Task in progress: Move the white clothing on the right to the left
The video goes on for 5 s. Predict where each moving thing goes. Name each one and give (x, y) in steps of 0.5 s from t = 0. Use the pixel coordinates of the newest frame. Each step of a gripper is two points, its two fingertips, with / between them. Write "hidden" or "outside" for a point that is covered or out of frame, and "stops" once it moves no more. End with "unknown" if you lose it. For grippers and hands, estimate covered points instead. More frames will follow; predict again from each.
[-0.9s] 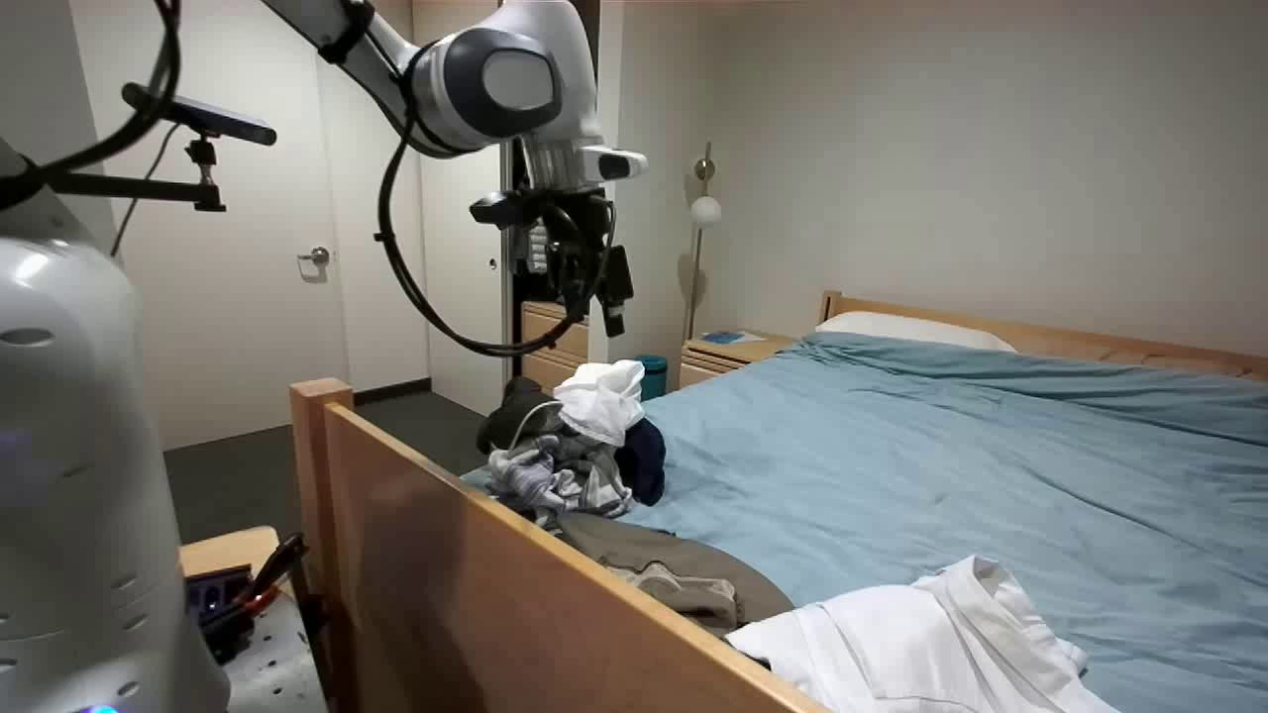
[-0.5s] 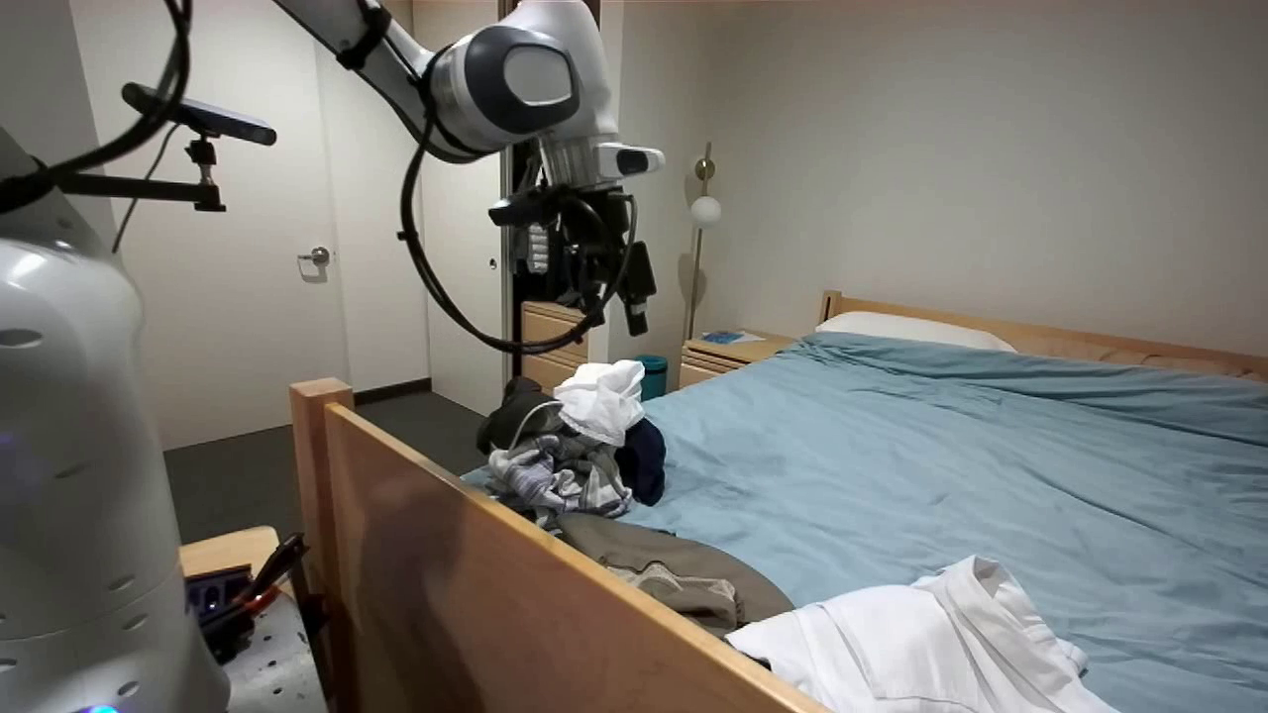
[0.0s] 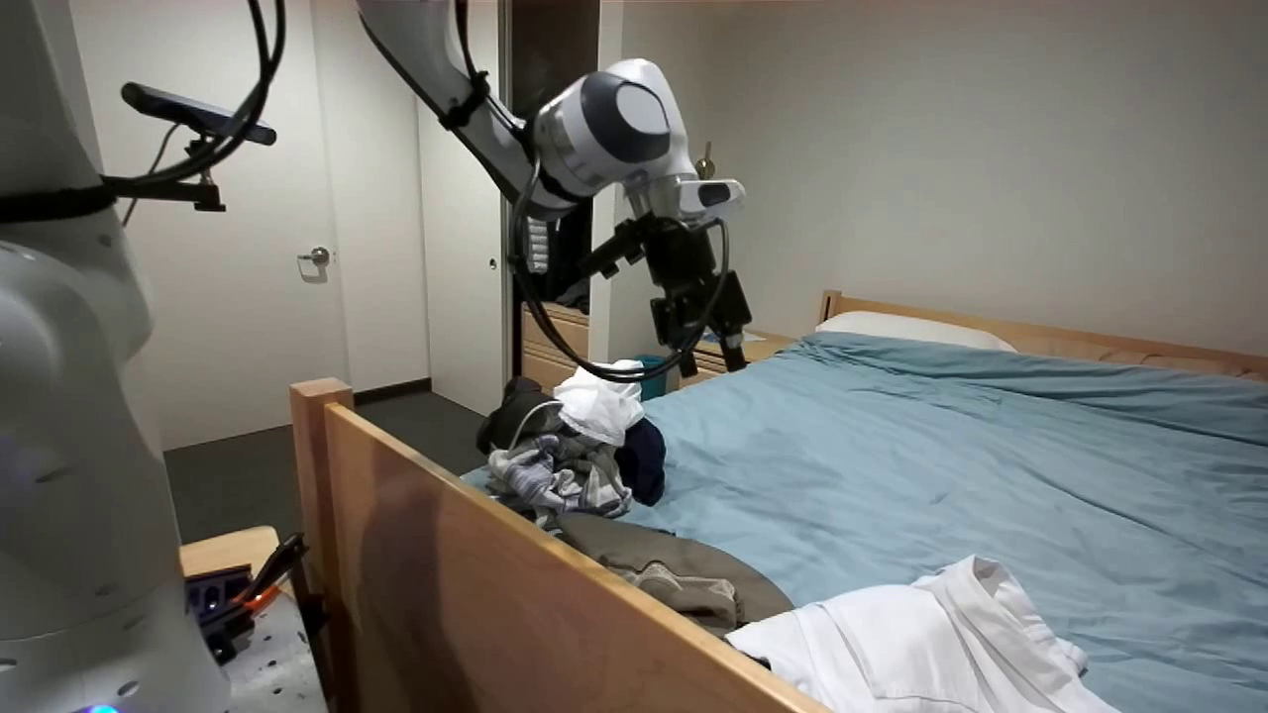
white shorts: (927, 656) (927, 656) (927, 656) (927, 656) (927, 656) (927, 656) (927, 656) (929, 657) (929, 652) (908, 623) (855, 579)
gripper: (736, 370)/(693, 376) (793, 475)/(748, 472) (802, 495)/(757, 487) (803, 520)/(763, 509) (837, 578)/(798, 565) (875, 619)/(842, 611) (895, 643)/(864, 636) (879, 665)/(858, 657) (869, 658)/(860, 654) (852, 613)/(842, 610) (785, 519)/(774, 517)

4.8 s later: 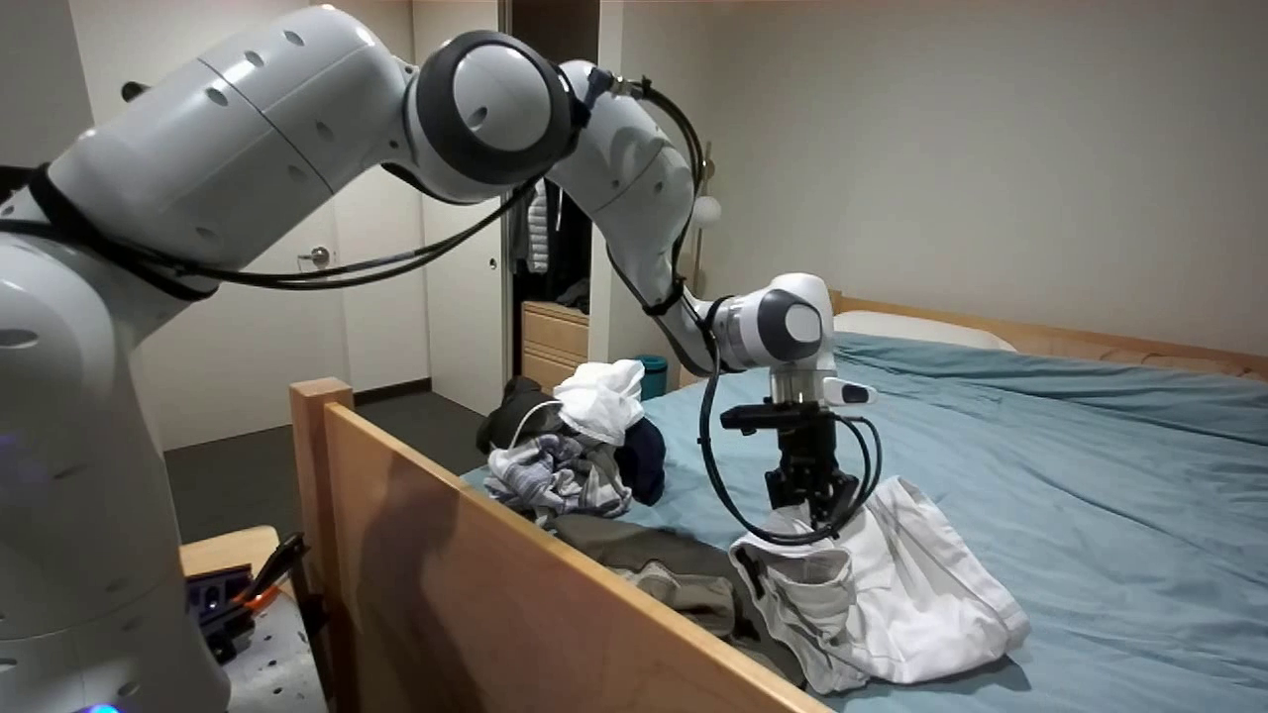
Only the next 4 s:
white shorts: (880, 592) (818, 560) (756, 528) (712, 508) (704, 512) stops
gripper: (821, 552)/(810, 550) (730, 478)/(719, 477) (685, 469)/(674, 468) (679, 476)/(641, 462) (690, 460)/(636, 430) (754, 472)/(700, 421) (773, 445)/(723, 388) (783, 446)/(731, 392) (801, 434)/(744, 396)

